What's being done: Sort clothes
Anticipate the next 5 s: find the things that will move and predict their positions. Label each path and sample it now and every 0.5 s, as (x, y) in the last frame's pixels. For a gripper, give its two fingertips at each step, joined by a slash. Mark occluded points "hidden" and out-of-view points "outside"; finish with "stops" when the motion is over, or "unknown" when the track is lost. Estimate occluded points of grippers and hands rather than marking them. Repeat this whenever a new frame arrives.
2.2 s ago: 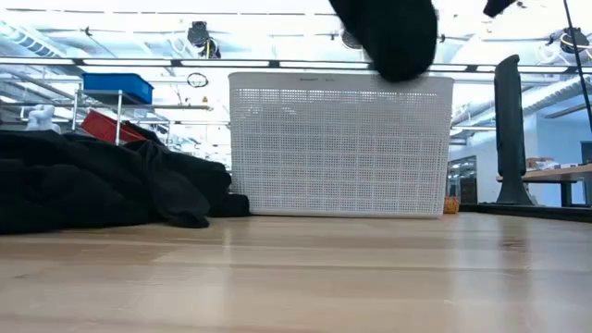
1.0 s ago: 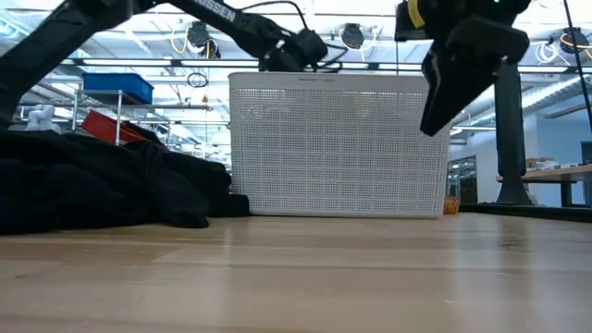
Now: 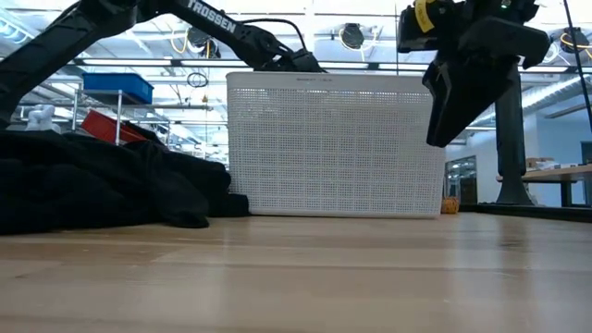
left gripper: (313, 134)/(337, 128) (301, 106)/(320, 97) (297, 69)/(311, 59) (318, 38)/(328, 23) (307, 49)/(312, 38) (297, 60)/(296, 53) (283, 53)/(279, 49) (266, 43)/(268, 40) (274, 104)/(278, 100) (270, 61)/(274, 58) (268, 39)/(271, 36)
right gripper: (439, 148)/(427, 142) (433, 145)/(421, 140) (410, 133)/(402, 130) (391, 121)/(386, 117) (390, 121)/(385, 117) (389, 120)/(384, 116) (388, 119)/(383, 116) (383, 116)/(377, 112) (381, 115)/(376, 111) (384, 116)/(377, 112) (389, 118)/(382, 114)

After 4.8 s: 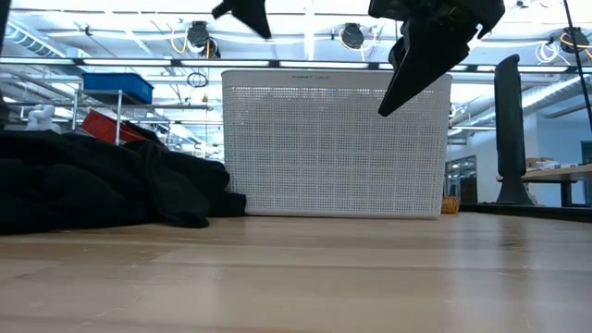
black shirt with white tag: (102, 182) (102, 182) (102, 182) (102, 182) (102, 182) (106, 180) (118, 139) (121, 150) (120, 159) stops
left gripper: (268, 39)/(271, 36) outside (148, 115)/(170, 119) (151, 193)/(186, 188) (167, 210)/(181, 208) (190, 166)/(200, 165) outside outside outside outside outside
right gripper: (385, 117)/(378, 113) (394, 119)/(386, 115) (424, 127)/(417, 124) (434, 128)/(427, 125) (444, 123)/(436, 119) (461, 119)/(452, 114) (460, 117)/(452, 112) (417, 60)/(374, 42) (364, 129)/(321, 132) (309, 204)/(283, 198) (316, 191)/(301, 184)

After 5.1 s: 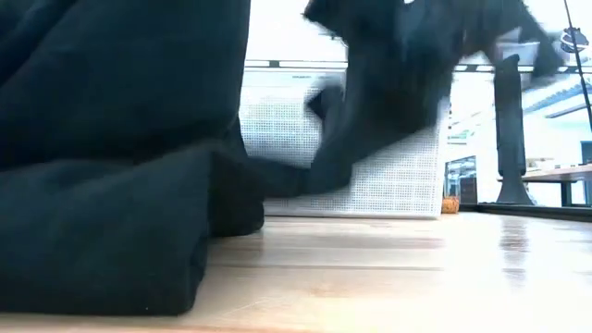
black shirt with white tag: (122, 154) (244, 95) (263, 63) (256, 37) (310, 74) (313, 106) (316, 139) (323, 166) (339, 173) (356, 180) (356, 181)
white perforated laundry basket: (335, 143) (335, 143) (345, 143) (358, 142) (370, 138) stops

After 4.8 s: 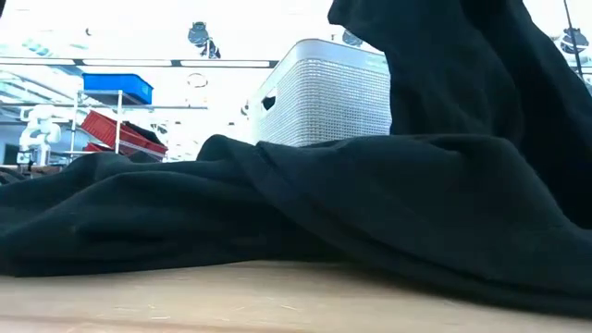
black shirt with white tag: (356, 180) (356, 182) (356, 174) (358, 172) (358, 168) (357, 164) (327, 156) (278, 145) (266, 149) (262, 155) (259, 162)
left gripper: outside (372, 44)/(393, 19) (392, 69)/(413, 44) (405, 68)/(415, 56) outside outside outside outside outside outside outside

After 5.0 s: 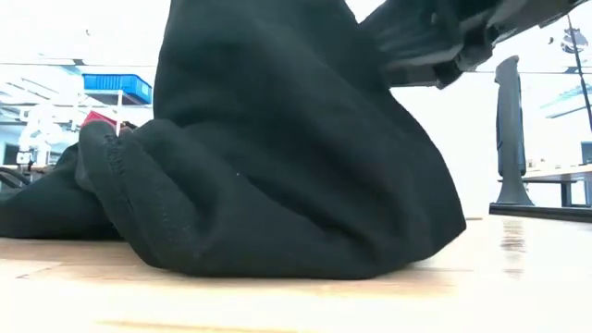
black shirt with white tag: (259, 162) (262, 161) (290, 142) (342, 86) (321, 108) (321, 111) (332, 128) (317, 170) (306, 204) (310, 208) (314, 212)
right gripper: (301, 98)/(296, 79) (319, 153)/(310, 139) outside outside outside outside outside outside (422, 81)/(412, 71) (448, 87)/(437, 77) (474, 93)/(462, 82)

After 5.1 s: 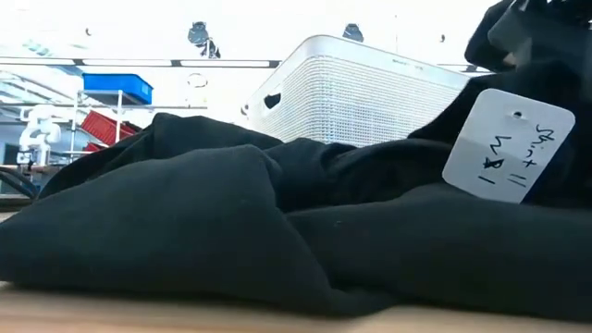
black shirt with white tag: (314, 213) (312, 217) (328, 216) (349, 186) (311, 155) (243, 172) (200, 185) (249, 183) (299, 181) (323, 176) (319, 171)
left gripper: outside outside outside outside outside outside (126, 88)/(160, 70) (153, 112)/(184, 95) (180, 136)/(208, 120) (200, 134)/(221, 120) (201, 134)/(211, 125)
right gripper: (479, 94)/(467, 83) (501, 165)/(475, 138) (527, 149)/(503, 123) (549, 61)/(538, 51) outside outside (215, 98)/(208, 89) (249, 109)/(239, 98) (282, 120)/(271, 107) (295, 121)/(282, 108) (290, 116)/(279, 105)

